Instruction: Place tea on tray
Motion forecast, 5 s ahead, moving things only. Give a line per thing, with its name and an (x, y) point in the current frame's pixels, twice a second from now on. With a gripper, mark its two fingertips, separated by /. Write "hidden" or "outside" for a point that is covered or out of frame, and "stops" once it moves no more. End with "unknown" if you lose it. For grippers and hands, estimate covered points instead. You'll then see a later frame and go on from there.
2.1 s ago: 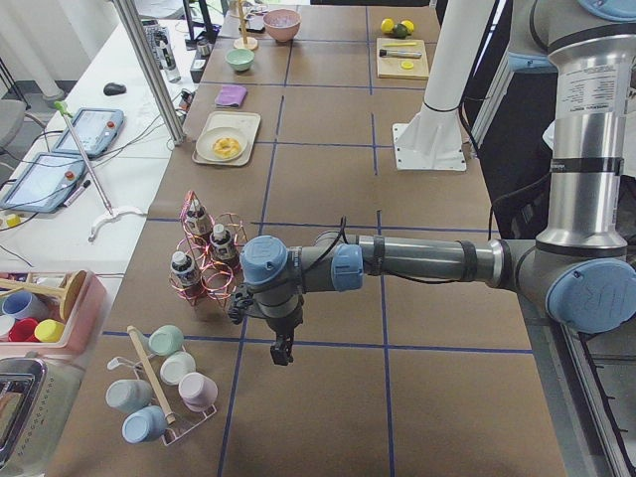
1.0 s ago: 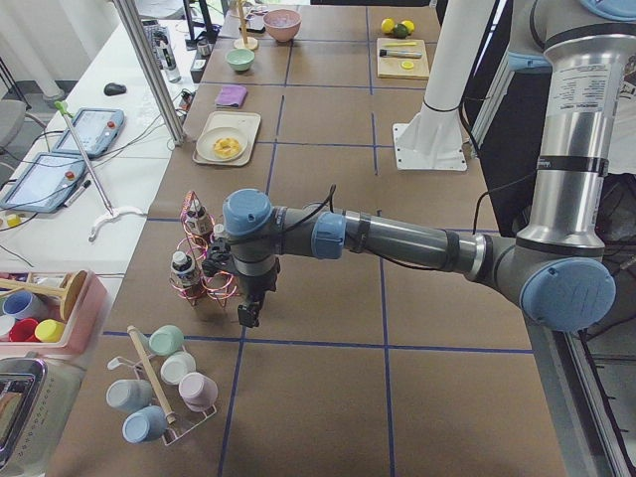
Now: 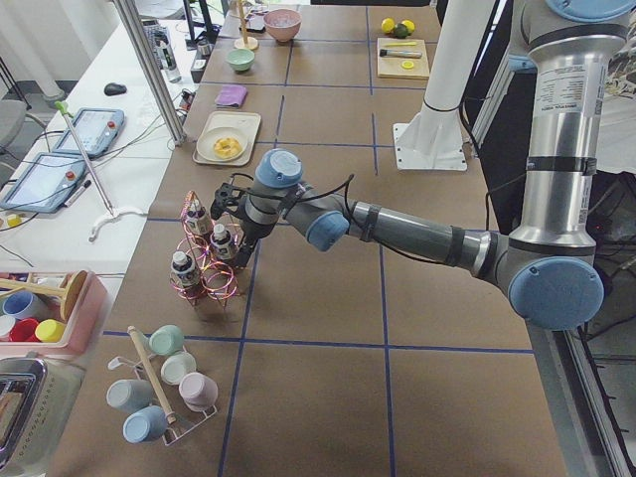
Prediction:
tea bottle with white cap: (225, 247) (225, 247) (225, 247) (225, 247) (225, 247) (225, 247) (225, 246) (225, 244) (225, 242) (221, 239) (217, 233)
robot's left gripper: (239, 264)/(251, 236) (238, 248)/(244, 222) (222, 235)/(228, 212) (213, 240)/(218, 220) (212, 242)/(217, 222) (213, 241)/(218, 222) (215, 240)/(220, 222) (216, 239)/(220, 225) (217, 235)/(220, 226) (215, 228)/(217, 219) (204, 225)/(208, 216)

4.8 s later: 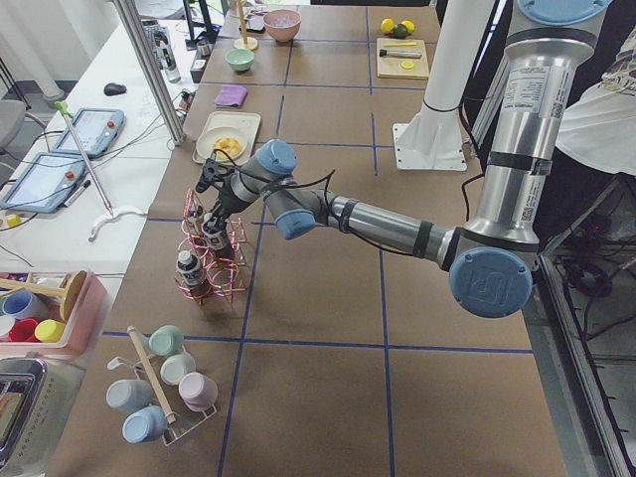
tea bottle with white cap: (217, 236) (218, 227) (218, 217) (239, 193) (266, 163) (285, 142) (294, 133) (301, 126) stops
robot's left gripper: (208, 226)/(211, 217) (205, 220)/(208, 210) (206, 204)/(209, 194) (225, 176)/(228, 166) (257, 140)/(260, 131) (285, 121)/(286, 114) (297, 114)/(297, 107) (298, 109)/(298, 103) (299, 110)/(299, 104) (302, 110)/(302, 97) (307, 111)/(311, 96)

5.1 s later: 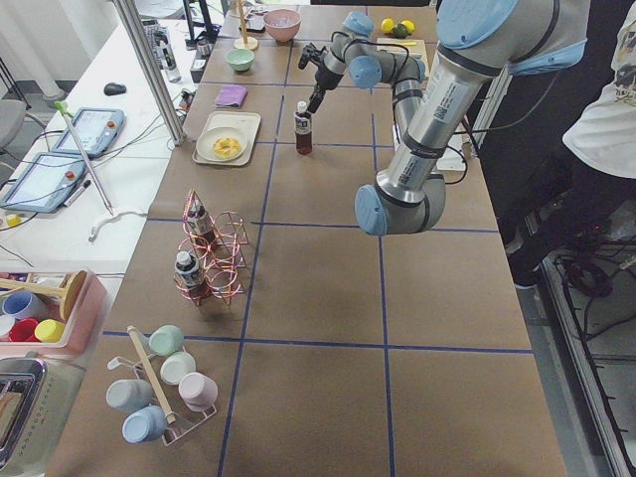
robot's left gripper: (305, 118)/(311, 103) (290, 173)/(301, 156) (267, 270)/(283, 246) (277, 344)/(288, 310) (284, 352)/(292, 316) stops
robot's right gripper: (320, 2)/outside (319, 2)/outside (318, 2)/outside (315, 0)/outside (307, 2)/outside (296, 19)/(295, 12) (297, 54)/(300, 46) (296, 85)/(300, 74) (294, 101)/(297, 88) (294, 110)/(295, 98) (295, 113)/(296, 100)

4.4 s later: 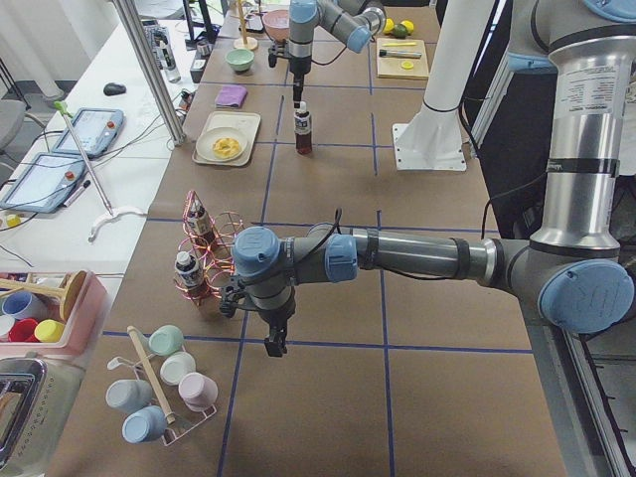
tea bottle with white cap: (303, 128) (303, 128) (303, 128) (303, 128) (296, 123) (284, 114) (270, 108) (252, 105) (240, 103) stops
robot's left gripper: (283, 350)/(291, 314) (283, 350)/(290, 314) (282, 350)/(290, 314) (282, 350)/(290, 314) (282, 350)/(290, 314) (282, 350)/(290, 314) (282, 345)/(290, 310) (283, 338)/(290, 302) stops
robot's right gripper: (295, 108)/(296, 96) (295, 114)/(296, 100) (297, 113)/(298, 100) (298, 114)/(299, 103) (298, 112)/(299, 106) (289, 103)/(290, 97) (258, 85)/(259, 79) (236, 82)/(237, 76) (232, 84)/(233, 78) (232, 84)/(233, 78) (231, 86)/(234, 73)

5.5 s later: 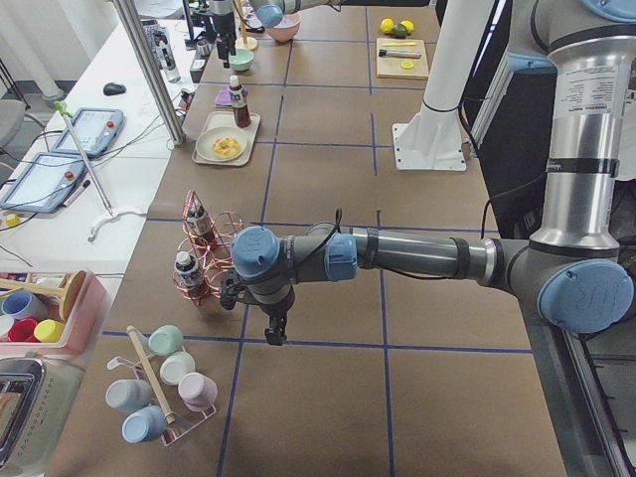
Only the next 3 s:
robot's left gripper: (283, 337)/(290, 301) (283, 339)/(290, 303) (285, 342)/(292, 306) (290, 347)/(297, 311) (295, 349)/(301, 313) (306, 353)/(311, 316) (307, 354)/(312, 317)
robot's right gripper: (226, 68)/(231, 56) (245, 35)/(246, 25) (280, 7)/outside outside outside stops

